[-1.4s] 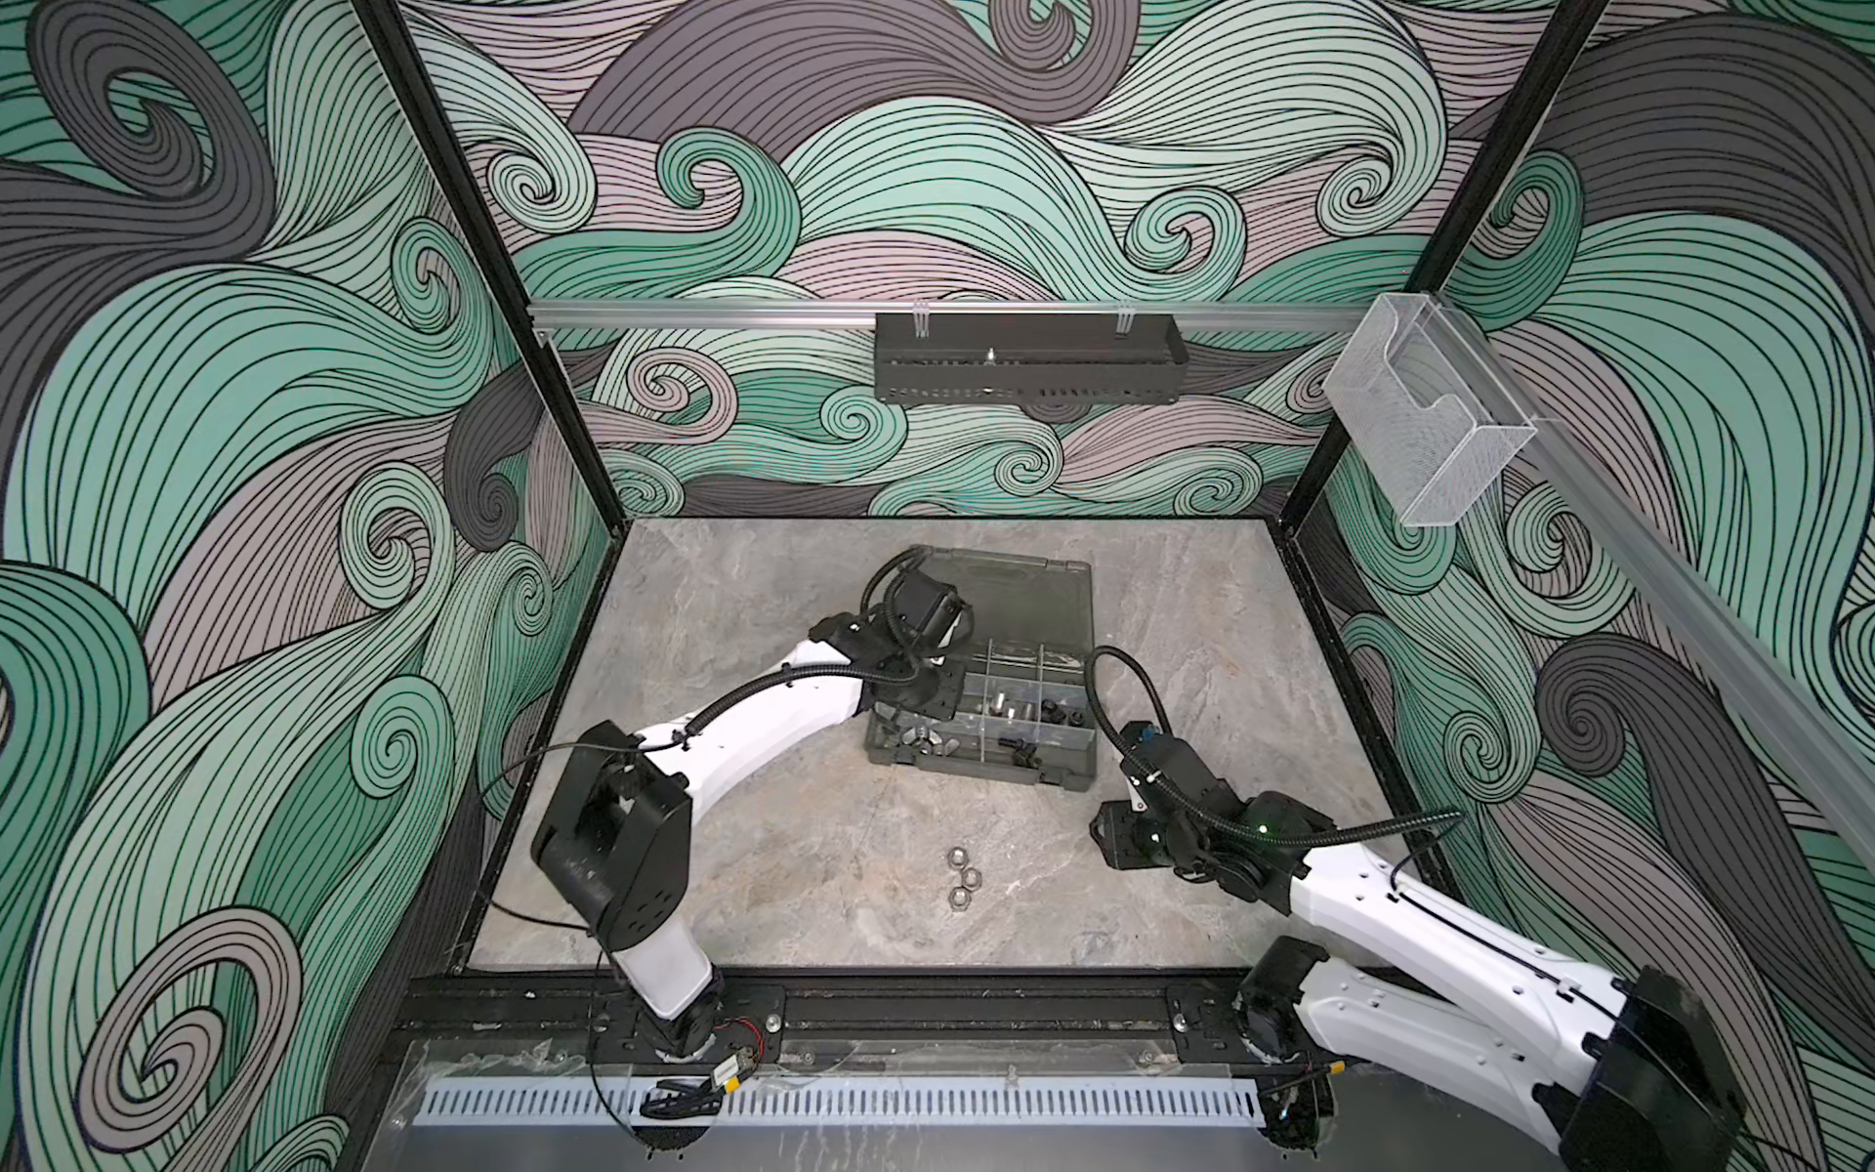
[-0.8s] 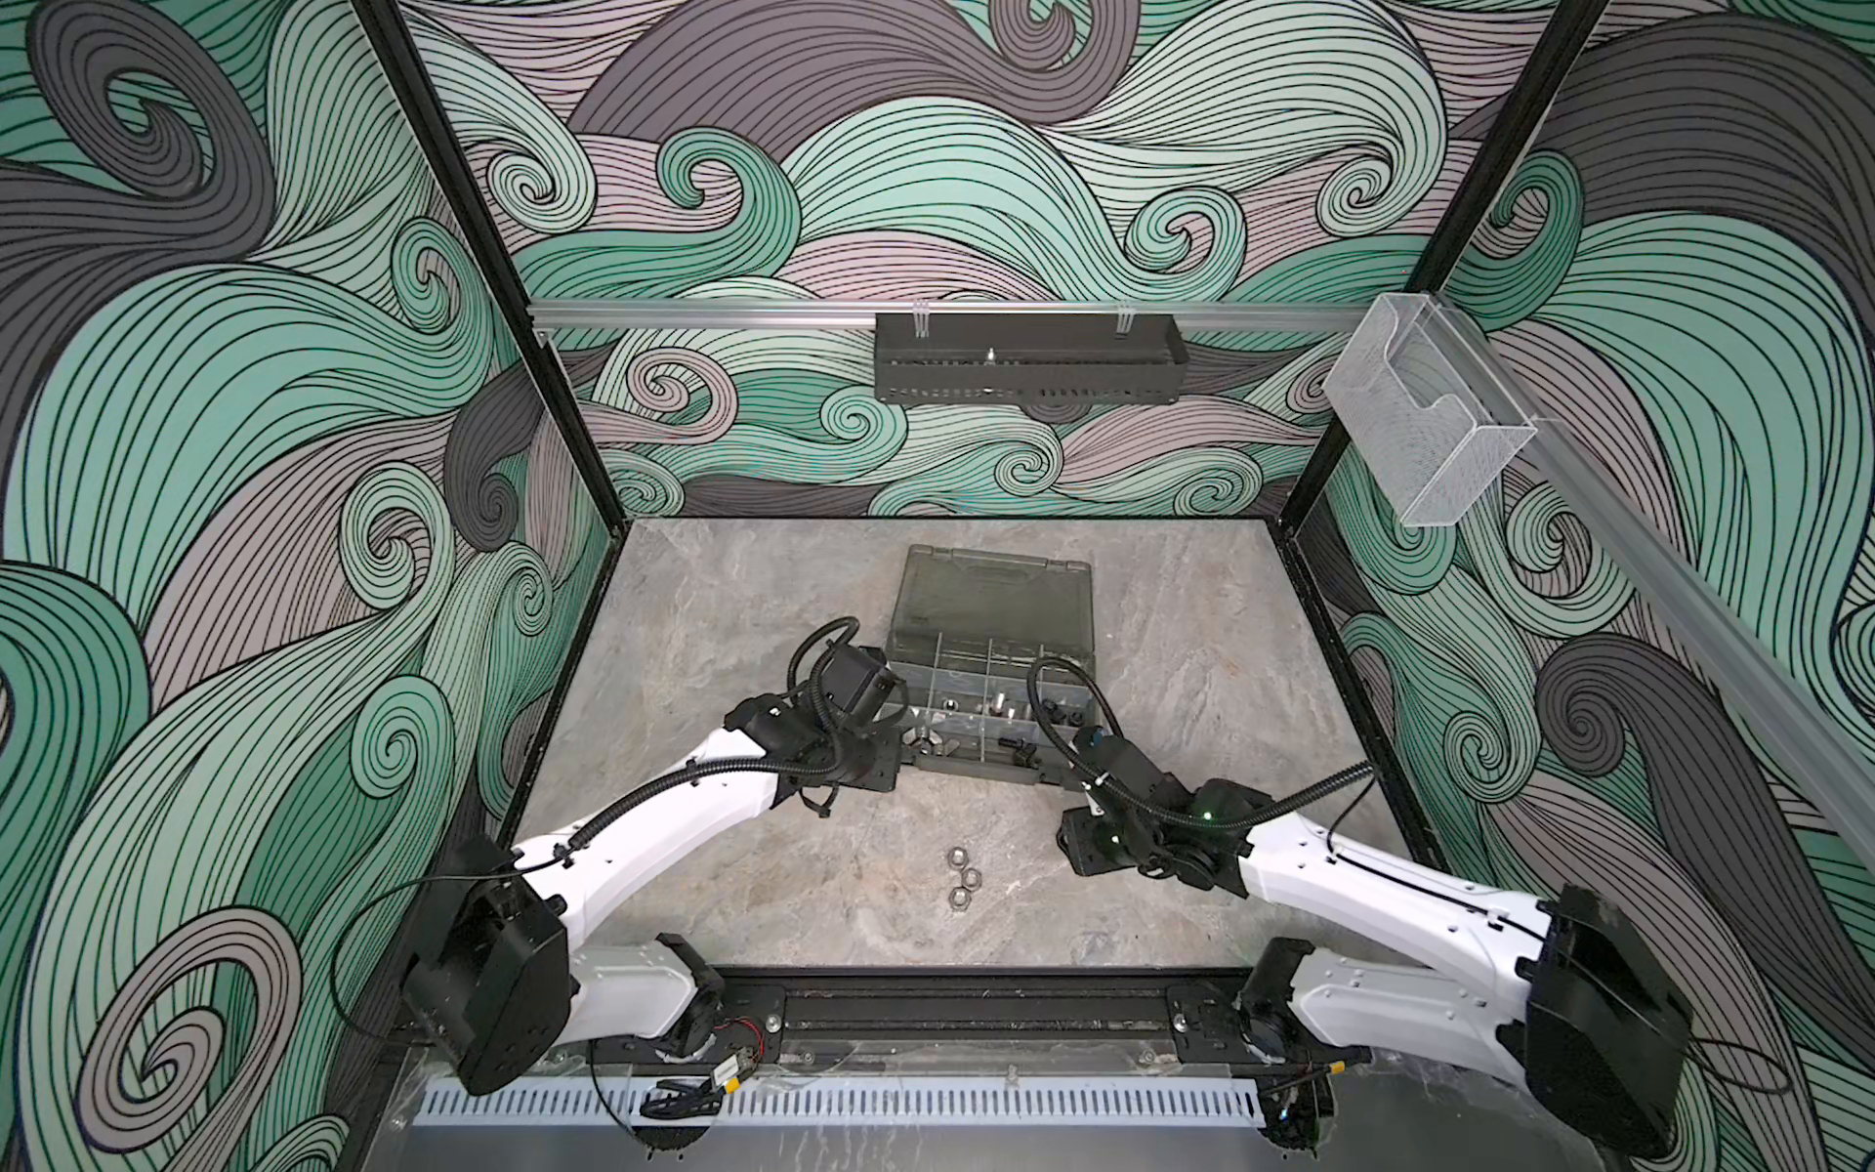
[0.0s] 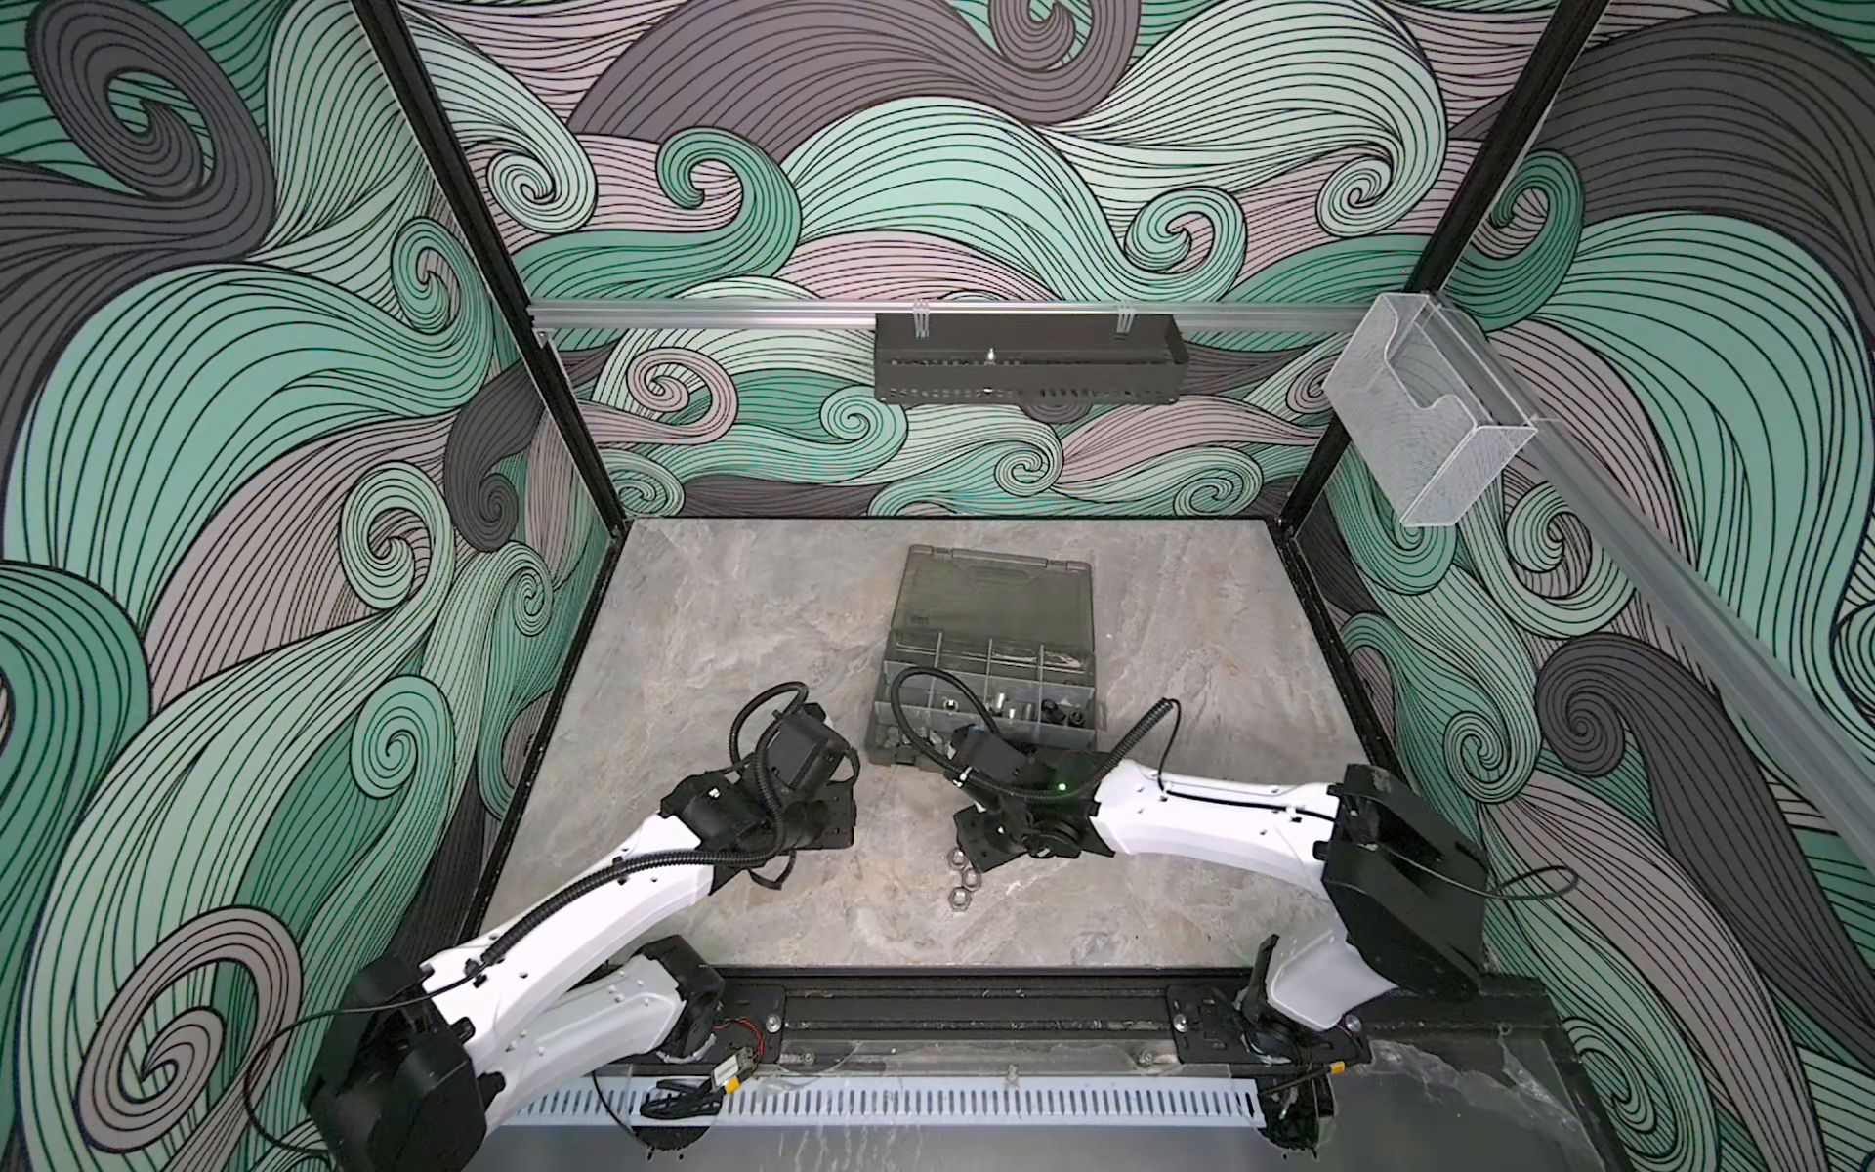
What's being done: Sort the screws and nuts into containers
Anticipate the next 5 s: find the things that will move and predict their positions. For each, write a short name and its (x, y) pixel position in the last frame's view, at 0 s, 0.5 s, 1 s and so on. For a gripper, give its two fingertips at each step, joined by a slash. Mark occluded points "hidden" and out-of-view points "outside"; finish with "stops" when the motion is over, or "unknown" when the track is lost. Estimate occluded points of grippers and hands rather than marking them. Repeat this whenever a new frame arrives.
silver hex nut: (958, 856) hidden hidden hidden hidden hidden hidden hidden (952, 700) stops
robot's left gripper: (824, 813)/(855, 811) (814, 825)/(845, 821) (814, 828)/(845, 824) (817, 829)/(847, 825) (821, 832)/(851, 828) (827, 831)/(857, 826) (829, 832)/(858, 827) (831, 834)/(860, 829) (838, 841)/(868, 838) (895, 843)/(926, 848) (945, 865)/(976, 873)
robot's right gripper: (960, 845)/(990, 831) (940, 864)/(970, 848) (947, 867)/(971, 854) (953, 861)/(969, 851) (957, 776)/(973, 770) (950, 680)/(965, 674) (946, 690)/(972, 679) (953, 679)/(981, 668) (976, 697)/(1005, 686) (1042, 739)/(1075, 731) (1085, 779)/(1121, 773)

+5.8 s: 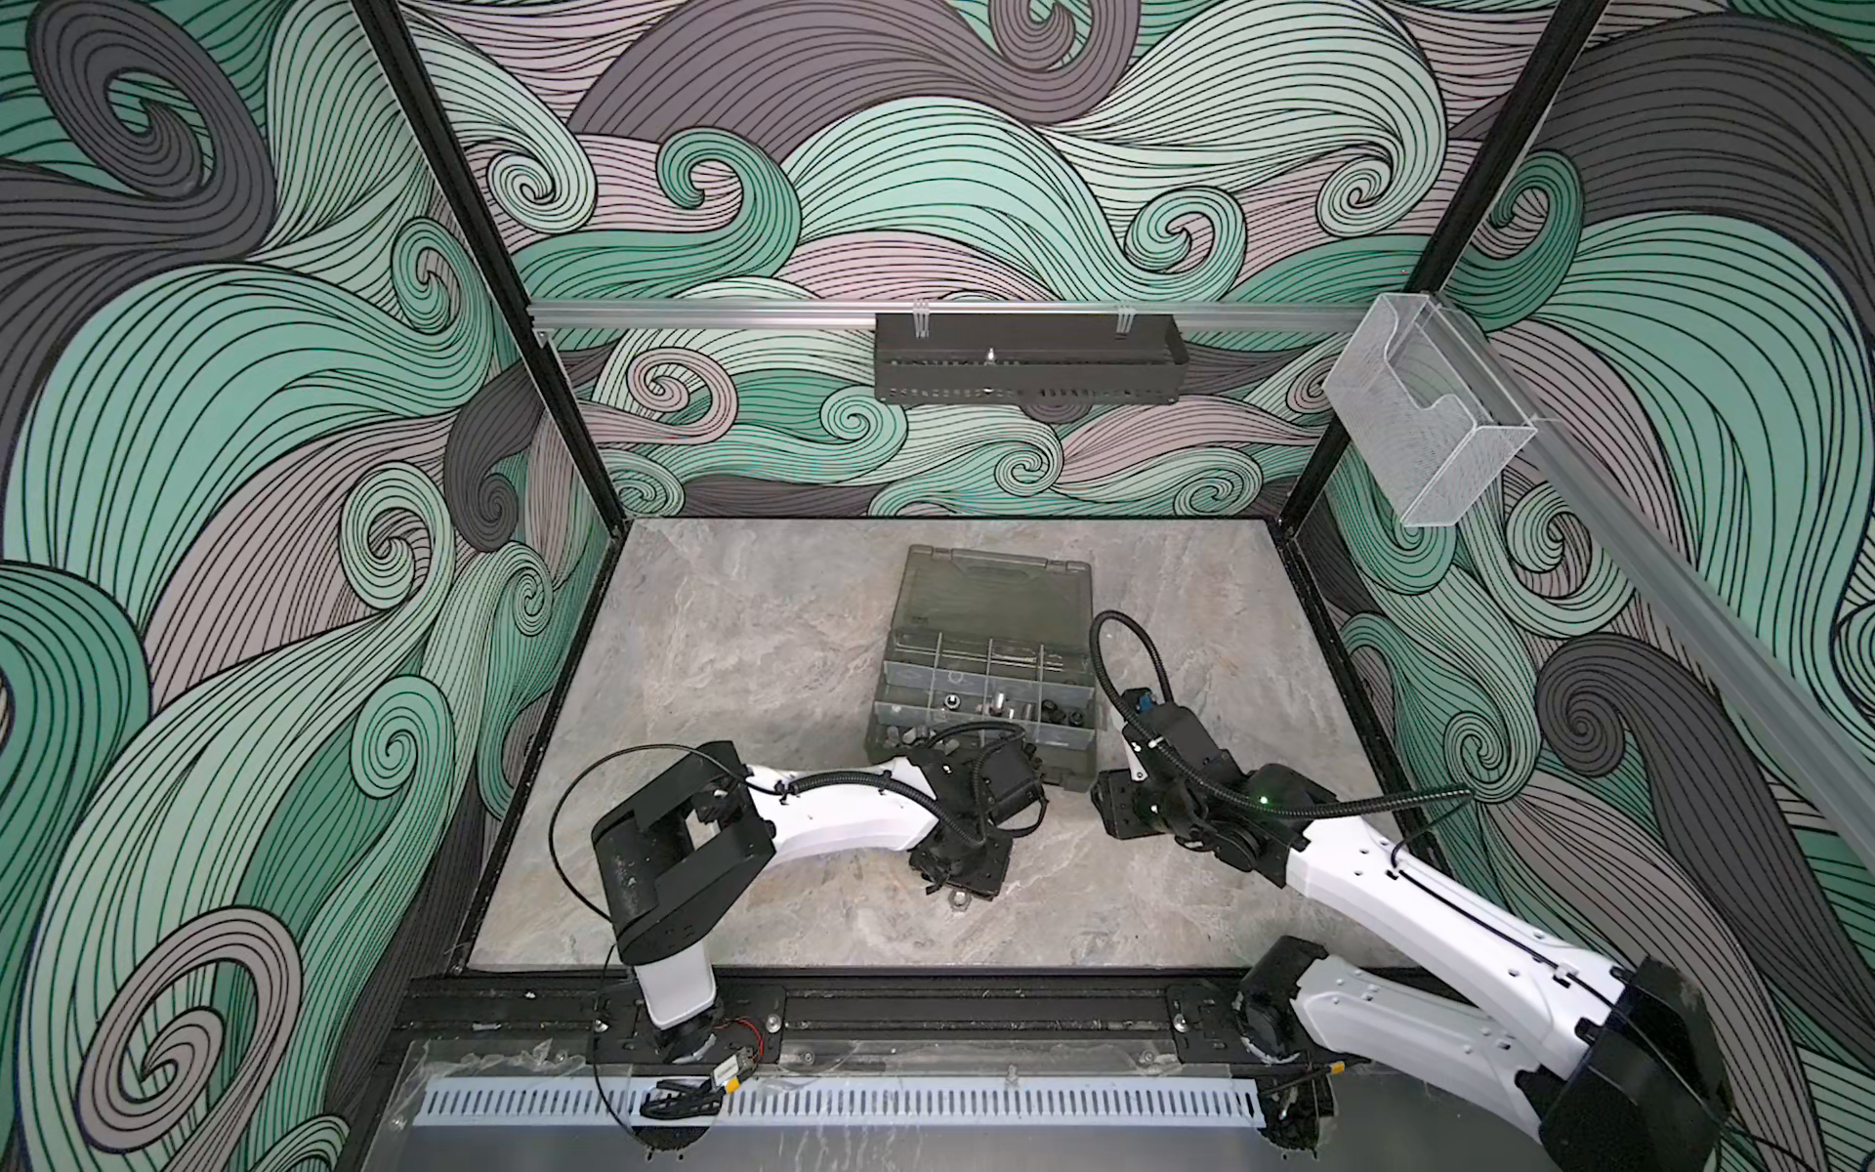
robot's left gripper: (959, 878)/(990, 887) (965, 880)/(990, 889) (970, 879)/(987, 885) (972, 782)/(989, 788) (956, 686)/(972, 690) (941, 685)/(967, 691) (921, 687)/(949, 692) (838, 715)/(870, 715) (780, 758)/(816, 753) (757, 773)/(796, 764) (749, 778)/(789, 768)
robot's right gripper: (1093, 795)/(1129, 791) (1094, 797)/(1130, 793) (1094, 796)/(1130, 793) (1096, 795)/(1132, 791) (1101, 799)/(1137, 796) (1104, 803)/(1140, 800) (1103, 806)/(1137, 804) (1040, 836)/(1073, 823) (982, 868)/(1013, 848) (952, 893)/(982, 869) (946, 902)/(975, 878)

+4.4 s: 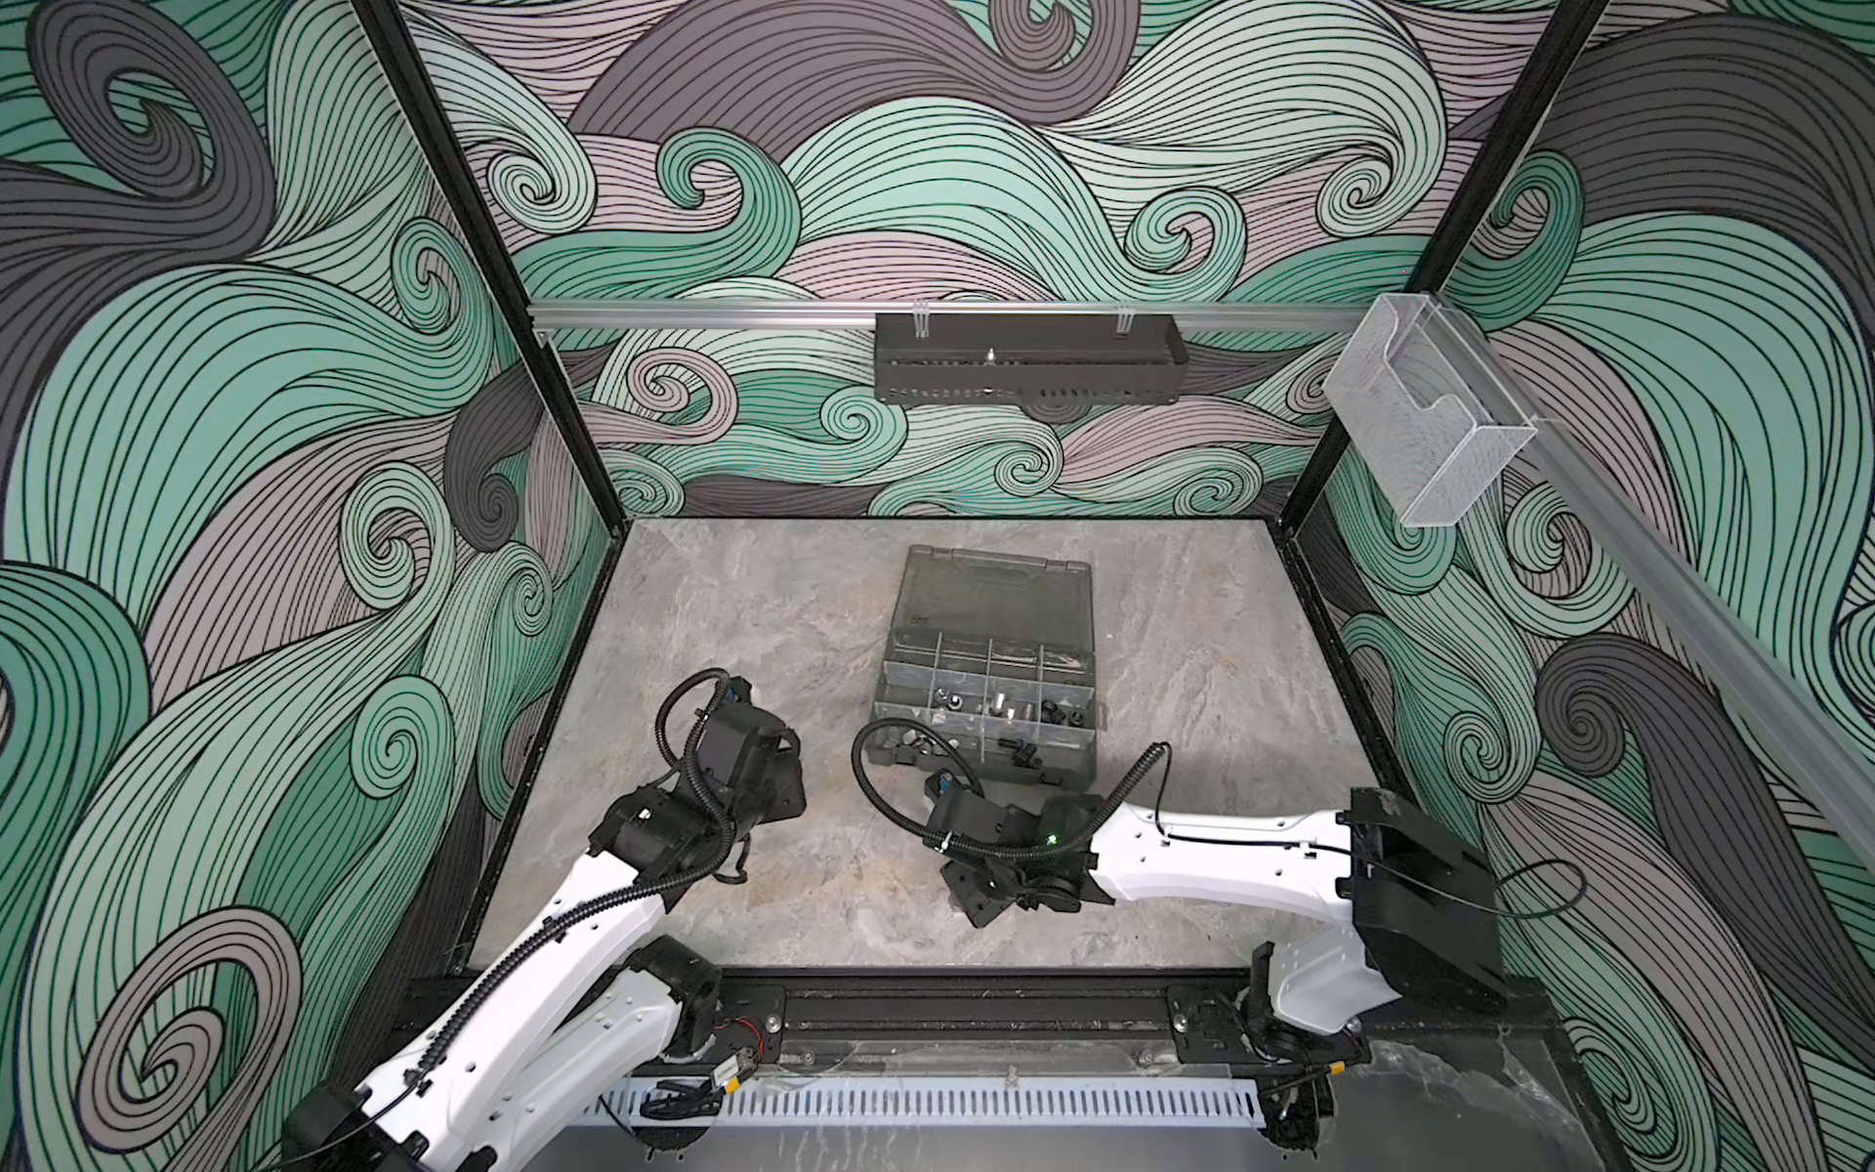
silver hex nut: (958, 897) hidden hidden hidden hidden hidden hidden hidden hidden (973, 703) (973, 703)
robot's left gripper: (761, 774)/(799, 766) (750, 778)/(790, 768) (748, 778)/(788, 767) (748, 778)/(788, 767) (748, 783)/(788, 773) (749, 785)/(789, 773) (751, 784)/(791, 772) (750, 786)/(789, 772) (746, 784)/(786, 770) (701, 736)/(756, 720) (617, 701)/(698, 674)
robot's right gripper: (954, 889)/(984, 865) (946, 899)/(976, 875) (949, 907)/(975, 885) (950, 908)/(970, 891) (953, 901)/(968, 888) (954, 772)/(969, 762) (953, 685)/(968, 676) (955, 684)/(978, 671) (971, 671)/(996, 658) (1076, 648)/(1107, 638) (1193, 662)/(1273, 669)

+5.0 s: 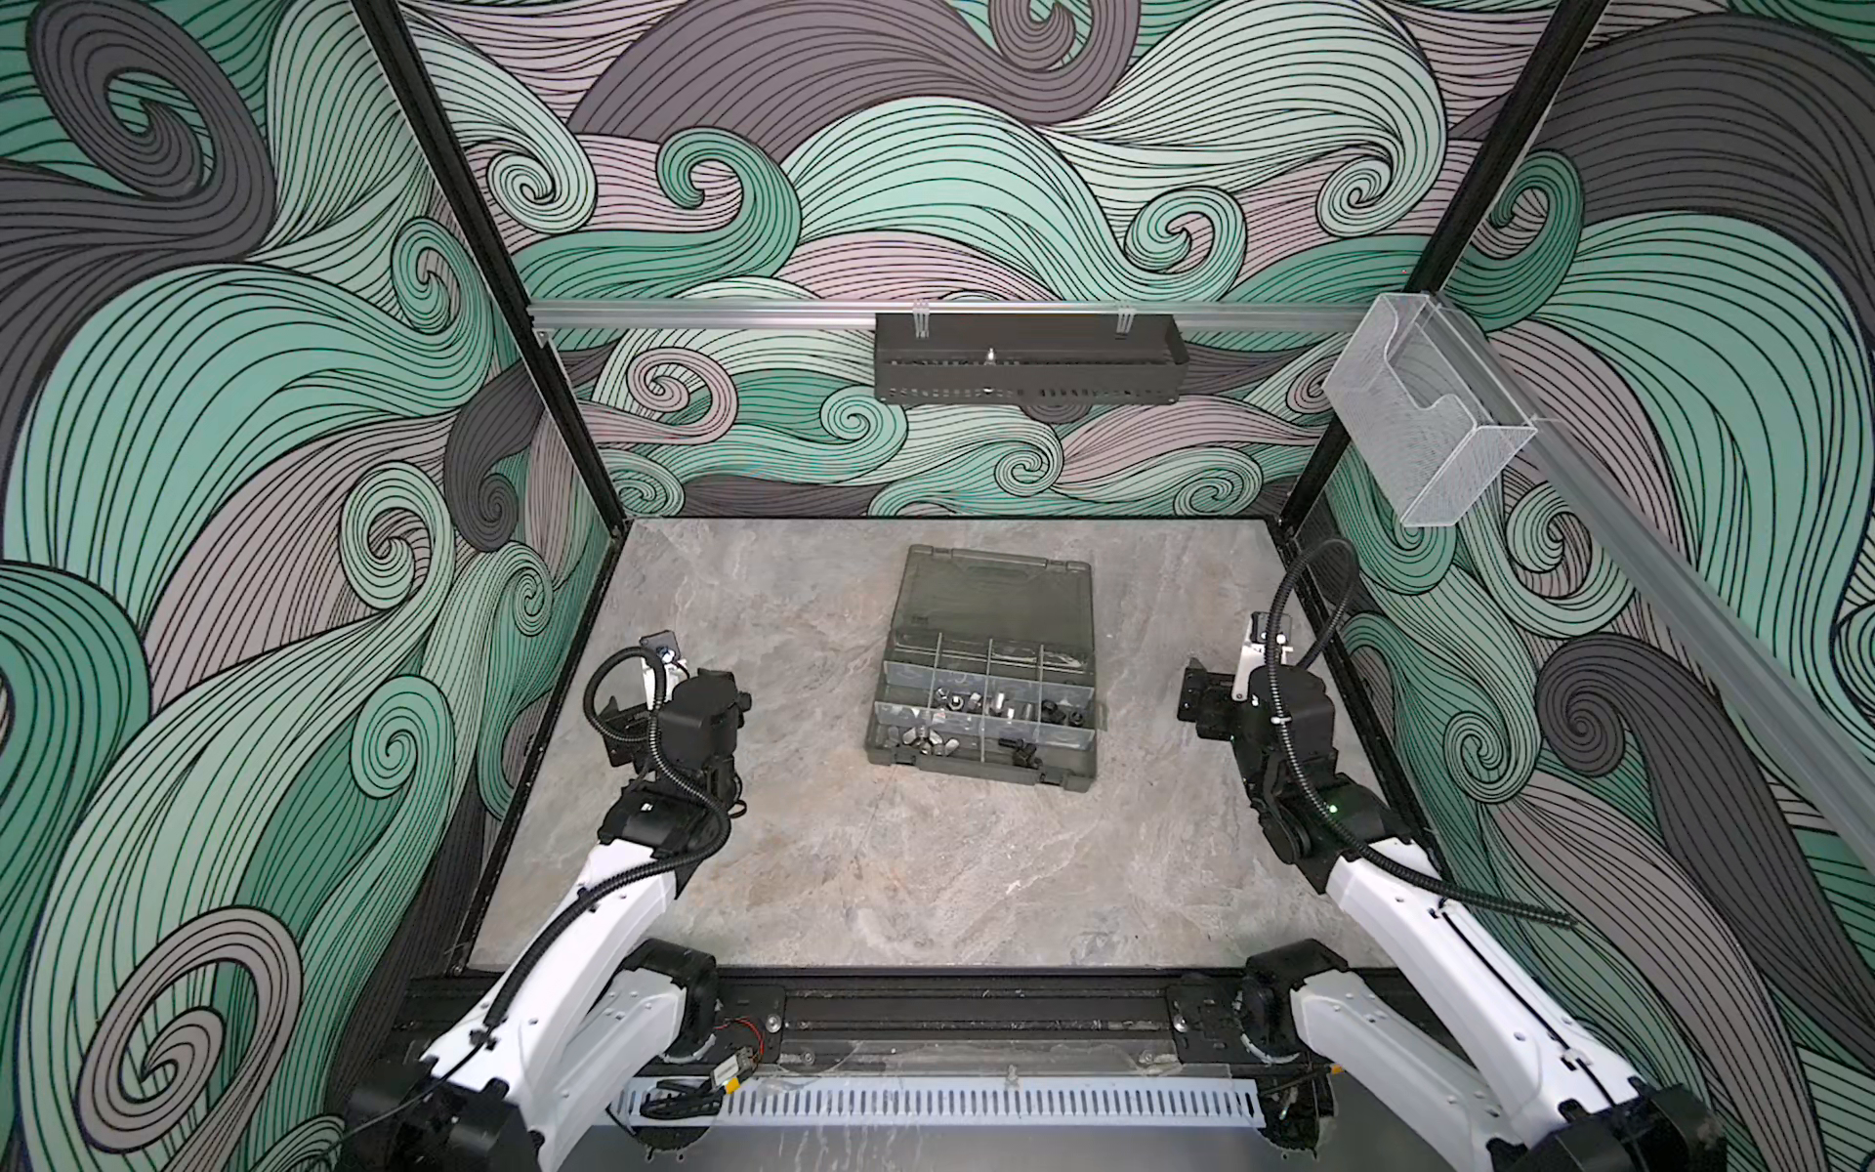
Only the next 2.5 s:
robot's left gripper: (617, 701)/(698, 674) (644, 714)/(716, 698) (681, 686)/(750, 677) stops

